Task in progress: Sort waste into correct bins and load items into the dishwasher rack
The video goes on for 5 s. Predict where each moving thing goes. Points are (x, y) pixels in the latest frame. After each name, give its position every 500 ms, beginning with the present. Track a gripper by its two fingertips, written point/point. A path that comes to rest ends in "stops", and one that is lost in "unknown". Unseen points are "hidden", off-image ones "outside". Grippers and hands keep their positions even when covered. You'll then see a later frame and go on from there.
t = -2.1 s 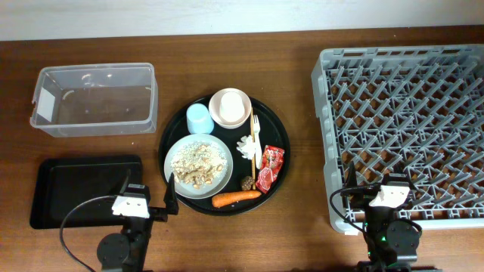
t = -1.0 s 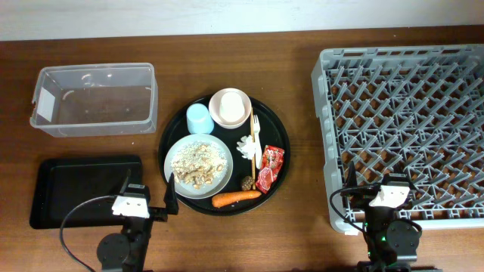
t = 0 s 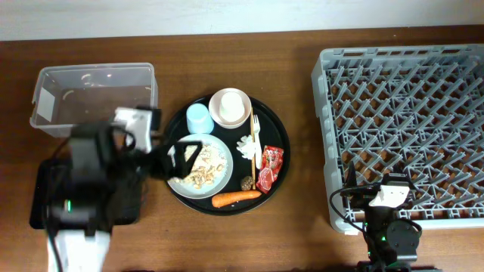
pale grey plate: (198, 165) (198, 165) (198, 165) (198, 165) (198, 165) (198, 163) (197, 157) (197, 153) (150, 160) (117, 177) (106, 176)
rice and food scraps: (198, 165) (198, 165) (198, 165) (198, 165) (198, 165) (197, 162) (195, 156) (194, 151) (148, 161) (116, 188) (104, 192)
robot's left gripper: (166, 141)/(199, 145) (215, 151)/(251, 160) (221, 155)/(250, 161) (223, 159)/(244, 163) (224, 162)/(240, 164) (230, 162)/(230, 162) (233, 163)/(233, 163) (231, 155)/(231, 155) (187, 157)/(187, 157) (142, 151)/(142, 151) (128, 148)/(128, 148)

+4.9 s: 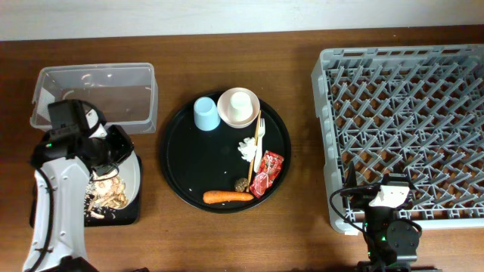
pale grey plate: (108, 177) (99, 171) (91, 173) (91, 171) (90, 167) (89, 163) (93, 151) (100, 140) (135, 144) (185, 156) (206, 160)
robot's left gripper: (131, 148)/(131, 148) (111, 146)/(111, 146) (87, 153)/(87, 153) (79, 152)/(79, 152) (75, 153)/(75, 153) (75, 151)/(75, 151) (71, 146)/(71, 146) (104, 127)/(104, 127) (203, 136)/(203, 136) (231, 148)/(231, 148) (217, 152)/(232, 153)

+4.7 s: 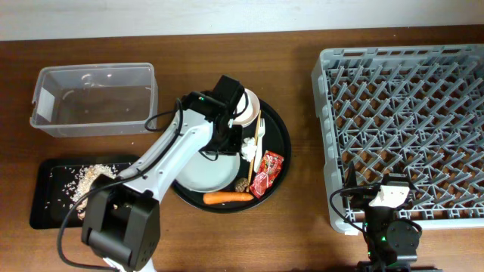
small brown food lump: (241, 184) hidden hidden hidden hidden hidden hidden (90, 184) hidden (90, 184) (90, 184)
robot's left gripper: (224, 150)/(232, 150) (230, 165)/(250, 169) (237, 184)/(254, 190) (234, 180)/(250, 186) (237, 183)/(247, 186) (240, 172)/(246, 174) (96, 169)/(101, 165) (86, 183)/(99, 166) (192, 156)/(219, 159) (220, 168)/(248, 194) (226, 179)/(236, 192)

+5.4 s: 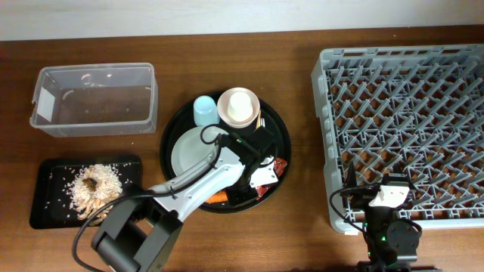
orange carrot: (228, 196) (227, 197) (228, 196) (220, 186) (151, 158) (114, 183) (112, 188) (118, 182) stops
robot's left gripper: (235, 189)/(241, 203) (230, 190)/(235, 204) (231, 194)/(232, 199) (237, 184)/(239, 189) (150, 154)/(156, 153) (102, 183)/(106, 178) (95, 201)/(106, 181) (117, 160)/(136, 133) (200, 112)/(238, 115) (239, 124)/(269, 136) (229, 94)/(260, 102)

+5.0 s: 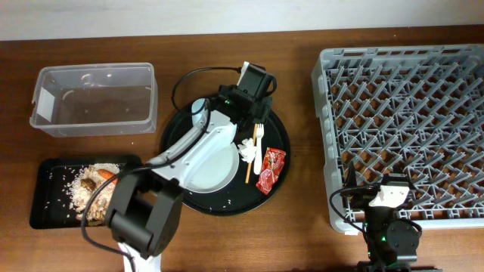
crumpled white napkin: (247, 150) (247, 150) hidden hidden hidden hidden hidden hidden hidden (110, 113) (110, 113)
robot's left gripper: (229, 94)/(260, 102) (213, 92)/(248, 98) (208, 125)/(247, 130) (238, 149)/(265, 157) (238, 148)/(259, 154) (247, 156)/(260, 160) (250, 156)/(252, 157) (251, 141)/(251, 141) (90, 98)/(95, 93) (93, 88)/(123, 67) (246, 128)/(272, 139)

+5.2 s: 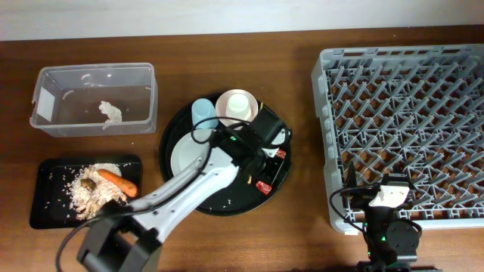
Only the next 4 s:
robot's left gripper: (260, 163)/(285, 176) (244, 179)/(272, 182) (257, 191)/(286, 194) (257, 186)/(285, 188) (254, 182)/(281, 185) (259, 185)/(282, 187) (255, 183)/(276, 185) (255, 175)/(276, 178) (254, 173)/(272, 175)

